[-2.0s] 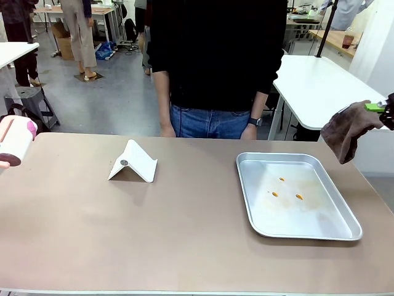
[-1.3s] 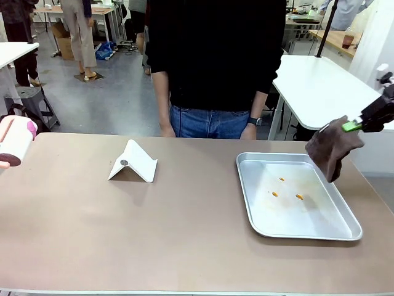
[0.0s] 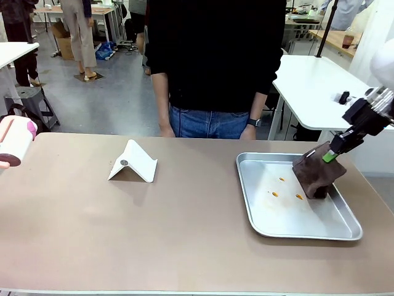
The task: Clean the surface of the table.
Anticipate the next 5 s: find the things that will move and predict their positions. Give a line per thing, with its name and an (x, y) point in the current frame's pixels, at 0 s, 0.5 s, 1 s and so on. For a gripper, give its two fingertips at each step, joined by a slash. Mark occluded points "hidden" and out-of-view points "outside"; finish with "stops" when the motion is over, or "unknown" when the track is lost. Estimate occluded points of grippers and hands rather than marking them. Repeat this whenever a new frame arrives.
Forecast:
brown cloth: (318, 171) (312, 175) (302, 180) (292, 185) (283, 189) (276, 191) (273, 191) (274, 189) (285, 183) (297, 172) (310, 157)
robot's right gripper: (326, 160)/(326, 160) (313, 171)/(312, 171) (291, 190)/(290, 190) (285, 194)/(284, 194) (274, 197)/(274, 197) (265, 197)/(265, 197) (264, 196)/(264, 196) (271, 189)/(271, 189) (284, 183)/(284, 183) (299, 171)/(299, 171) (317, 142)/(317, 142)

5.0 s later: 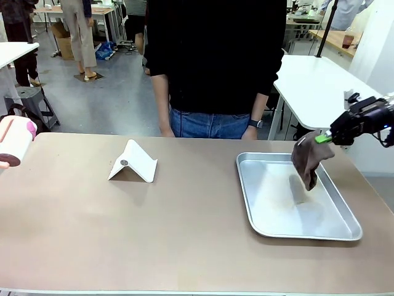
brown cloth: (310, 157) (329, 136) (341, 129) (344, 130) (344, 135) (341, 146) (336, 172) (315, 189) (307, 195) (303, 197) (298, 200)
robot's right gripper: (317, 142)/(317, 142) (341, 117)/(342, 116) (356, 108)/(357, 107) (362, 111)/(362, 110) (359, 114)/(360, 113) (356, 121)/(357, 120) (349, 159)/(349, 159) (322, 179)/(322, 178) (307, 190)/(307, 190) (302, 200)/(302, 200) (295, 205)/(295, 205)

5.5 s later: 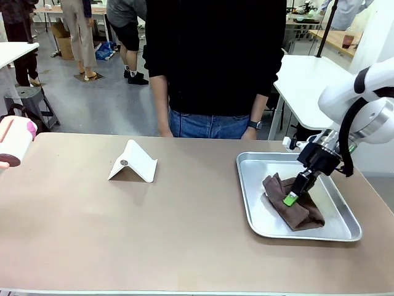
brown cloth: (294, 203) (307, 181) (321, 159) (355, 141) (372, 136) (370, 136) (368, 137) (367, 137) (354, 134) (282, 124) (237, 133)
pink lint roller with black handle: (14, 140) (14, 140) (14, 140) (14, 140) (14, 140) (14, 140) (14, 140) (15, 138) (24, 133) (63, 115) (99, 121)
robot's left gripper: outside outside outside outside outside outside outside outside outside (31, 103)/(31, 109) (82, 109)/(79, 115)
robot's right gripper: (287, 204)/(286, 204) (293, 170)/(294, 170) (335, 141)/(336, 140) (377, 121)/(378, 120) (393, 118)/outside (391, 119)/(392, 118) (390, 119)/(392, 118) (390, 119)/(392, 118) (382, 114)/(383, 113) (295, 104)/(296, 103) (238, 122)/(238, 121)

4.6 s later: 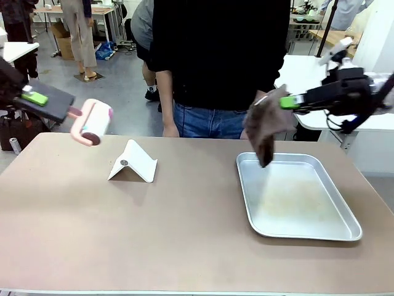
brown cloth: (267, 122) (236, 135) (233, 139) (221, 143) (193, 155) (186, 162) (192, 169) (195, 179) (197, 182) stops
pink lint roller with black handle: (71, 112) (99, 122) (103, 126) (115, 129) (133, 134) (140, 137) (139, 141) (139, 148) (140, 150) (141, 152) (142, 153)
robot's left gripper: (45, 103)/(44, 109) (81, 111)/(78, 118) (83, 113)/(80, 119) (106, 115)/(102, 120) (126, 121)/(122, 126) (132, 124)/(127, 128) (133, 126)/(128, 129) (130, 136)/(125, 138) (132, 141)/(127, 143) stops
robot's right gripper: (280, 105)/(281, 104) (236, 125)/(236, 124) (239, 121)/(239, 120) (218, 122)/(218, 121) (185, 134)/(185, 133) (187, 151)/(187, 150) (194, 154)/(194, 153) (199, 164)/(199, 164) (207, 169)/(207, 168) stops

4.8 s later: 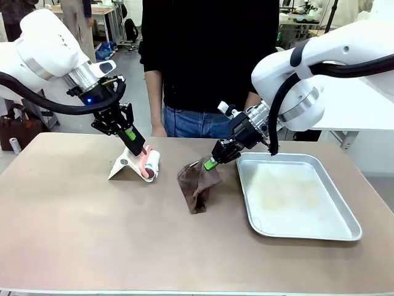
brown cloth: (198, 183) (198, 183) (198, 183) (199, 183) (201, 180) (201, 180) (203, 180) (205, 182) (209, 184) stops
robot's left gripper: (134, 140)/(129, 142) (134, 141)/(129, 143) (135, 143)/(129, 146) (135, 144)/(129, 146) (134, 144)/(128, 147) (133, 144)/(128, 147) (133, 144)/(128, 147) (133, 149)/(120, 155) (129, 138)/(105, 150) (111, 123)/(86, 136) (82, 106)/(65, 127)
robot's right gripper: (207, 168)/(207, 168) (208, 168)/(207, 168) (208, 168)/(208, 168) (208, 169)/(207, 169) (212, 165)/(212, 165) (213, 166)/(212, 166) (215, 168)/(214, 168) (222, 168)/(211, 166) (224, 167)/(211, 164) (242, 145)/(223, 144) (250, 134)/(236, 121)

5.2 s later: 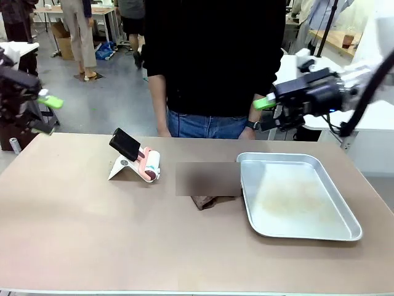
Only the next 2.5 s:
robot's left gripper: (60, 109)/(54, 132) (7, 114)/(23, 140) (4, 103)/(23, 130) stops
robot's right gripper: (261, 128)/(258, 106) (301, 141)/(314, 110) (297, 146)/(302, 116) stops

